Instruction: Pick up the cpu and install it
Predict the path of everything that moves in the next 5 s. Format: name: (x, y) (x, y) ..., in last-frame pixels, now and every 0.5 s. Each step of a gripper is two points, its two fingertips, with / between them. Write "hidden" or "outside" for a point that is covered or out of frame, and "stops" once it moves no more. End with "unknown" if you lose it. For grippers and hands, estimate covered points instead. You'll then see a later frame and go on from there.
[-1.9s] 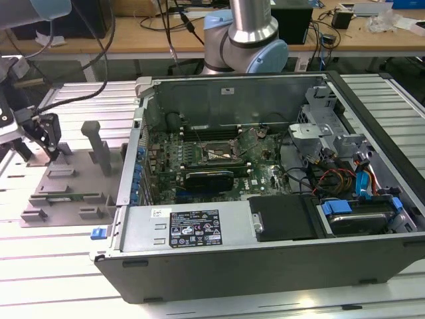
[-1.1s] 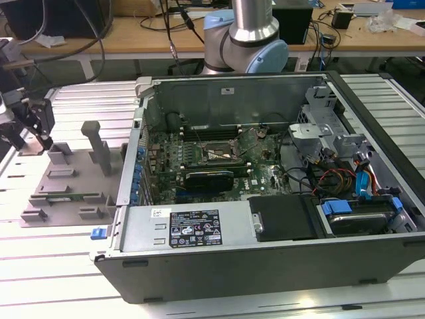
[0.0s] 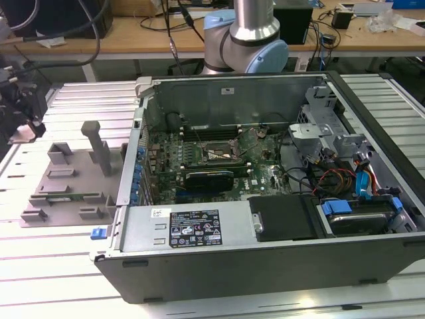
silver square CPU: (23, 134) (20, 129) (15, 122) (8, 115) (2, 101) (1, 98) (4, 98) (11, 97) (19, 97) (27, 97) (36, 96)
gripper: (38, 132)/(13, 133) (36, 127)/(10, 128) (31, 119)/(5, 120) (27, 113)/(0, 113) (17, 97)/outside (18, 95)/outside (24, 95)/outside (30, 95)/(1, 96) (38, 95)/(10, 96) (48, 95)/(20, 96) (55, 95)/(27, 96)

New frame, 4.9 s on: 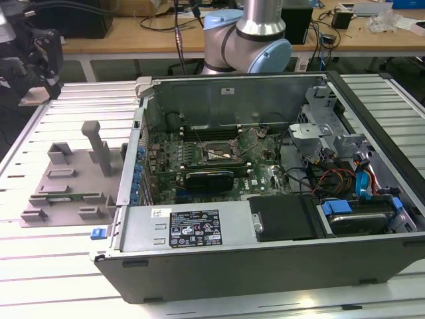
silver square CPU: (35, 96) (44, 96) (56, 95) (69, 94) (82, 94) (97, 94) (119, 93) (140, 92) (158, 91) (174, 90) (183, 90)
gripper: (54, 95)/(26, 96) (63, 95)/(35, 95) (74, 94)/(46, 95) (90, 94)/(62, 95) (103, 94)/(75, 95) (118, 94)/(91, 95) (138, 93)/(111, 94) (158, 93)/(131, 94) (174, 93)/(147, 94) (191, 93)/(164, 93) (203, 93)/(176, 93)

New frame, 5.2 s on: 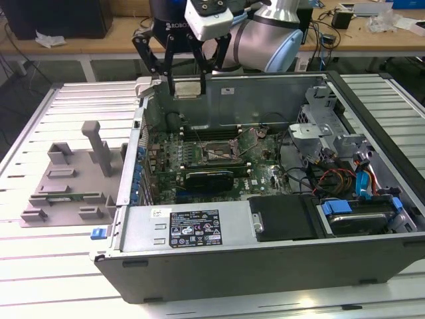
silver square CPU: (187, 90) (191, 94) (195, 98) (203, 102) (207, 105) (209, 108) (211, 111) (213, 113) (214, 116) (215, 119) (216, 122)
gripper: (203, 93)/(176, 93) (205, 96)/(178, 97) (210, 101)/(185, 102) (218, 106)/(193, 106) (222, 109)/(198, 109) (222, 112)/(198, 112) (224, 114)/(201, 115) (226, 115)/(203, 117) (226, 118)/(203, 121) (226, 122)/(204, 125) (228, 124)/(206, 127)

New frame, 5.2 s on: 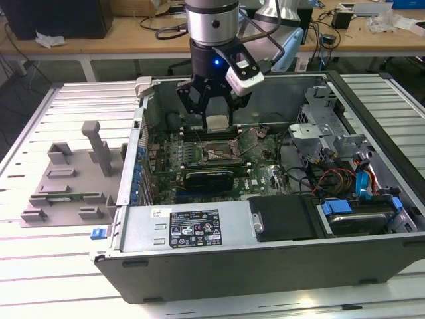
silver square CPU: (217, 123) (218, 126) (218, 128) (219, 131) (220, 134) stops
gripper: (230, 125)/(208, 127) (231, 125)/(209, 127) (230, 125)/(210, 127) (231, 130)/(211, 132) (230, 136)/(210, 138) (230, 136)/(211, 138) stops

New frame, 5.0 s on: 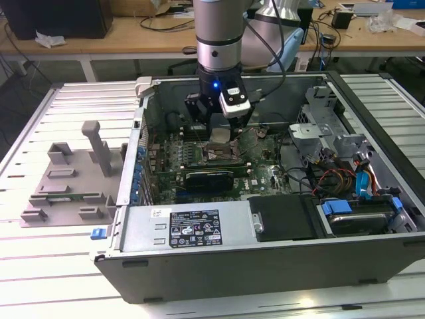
gripper: (231, 139)/(211, 137) (231, 140)/(212, 136) (230, 141)/(212, 136) (230, 142)/(213, 135) (229, 143)/(213, 135) (229, 144)/(214, 135) (227, 145)/(215, 134) (227, 145)/(215, 134) (225, 146)/(216, 134) stops

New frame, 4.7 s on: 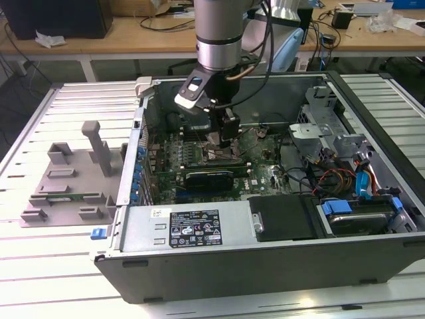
silver square CPU: (218, 138) (218, 139) (219, 139) (219, 139) (219, 140) (219, 140) (219, 142) (220, 144) (220, 146) stops
gripper: (224, 147)/(217, 134) (222, 148)/(218, 135) (221, 148)/(219, 135) (220, 148)/(219, 135) (220, 148)/(219, 135) (222, 149)/(220, 136) (222, 154)/(220, 140) stops

